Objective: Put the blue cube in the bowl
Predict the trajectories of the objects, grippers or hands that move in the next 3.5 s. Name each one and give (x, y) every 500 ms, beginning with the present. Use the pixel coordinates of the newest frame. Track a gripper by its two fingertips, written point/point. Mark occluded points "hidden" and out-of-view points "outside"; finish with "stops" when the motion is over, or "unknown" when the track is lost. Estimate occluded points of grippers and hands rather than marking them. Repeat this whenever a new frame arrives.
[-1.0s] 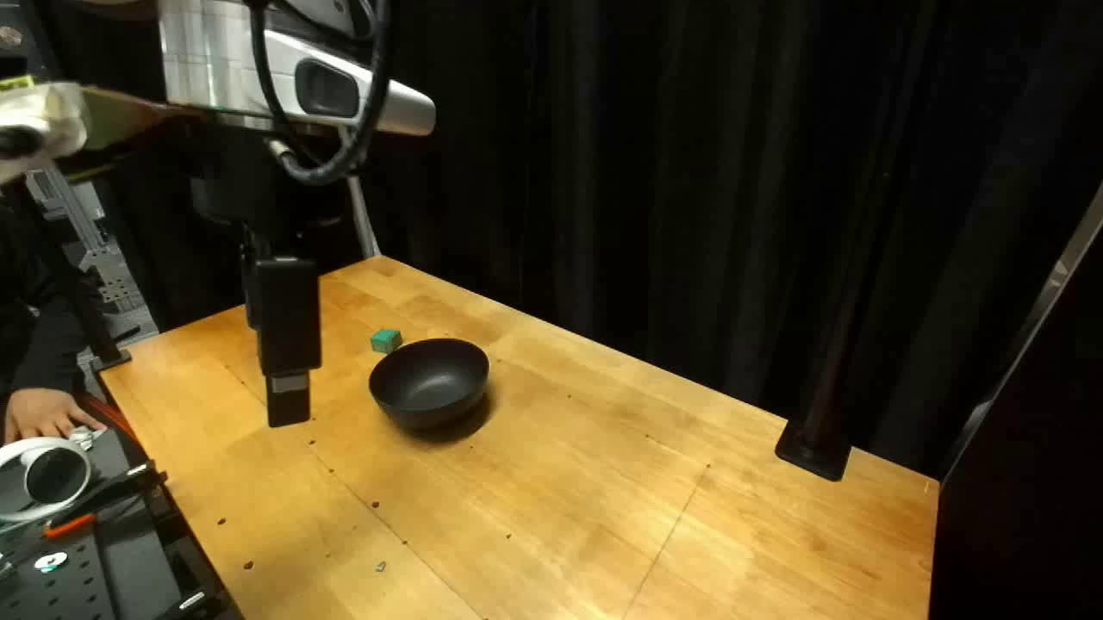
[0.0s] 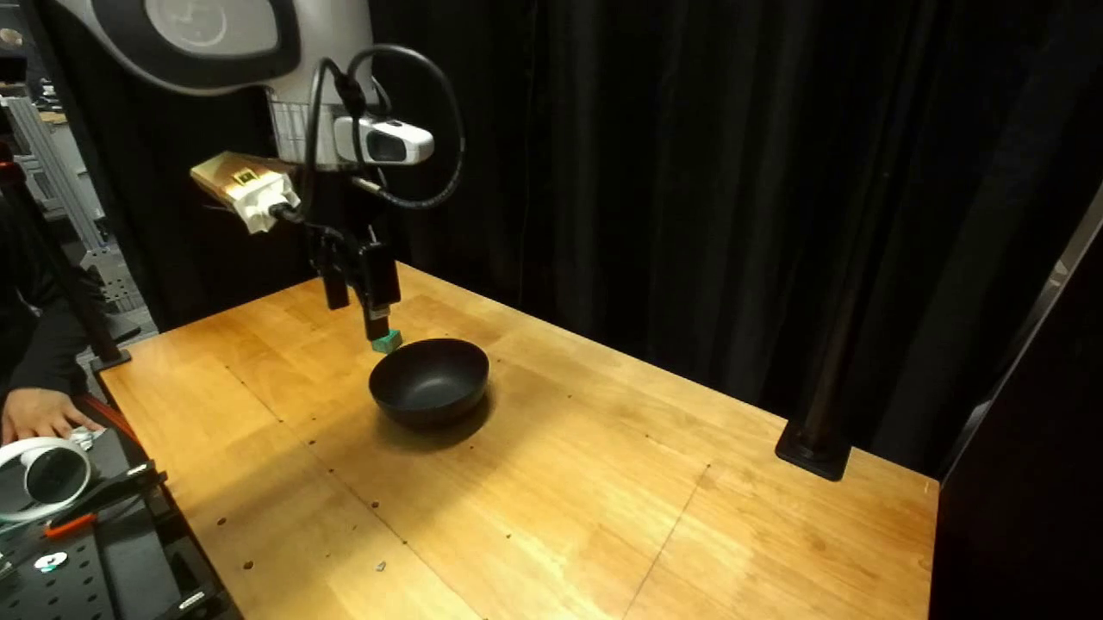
teal-blue cube: (386, 341) (386, 341) (386, 341) (386, 341) (386, 340) (412, 333) (415, 360) (408, 403)
gripper: (380, 337)/(342, 311) (386, 334)/(348, 319) (392, 353)/(357, 337) (390, 350)/(355, 335) (397, 346)/(380, 339) (426, 336)/(412, 334) (459, 325)/(443, 325) (468, 307)/(434, 302)

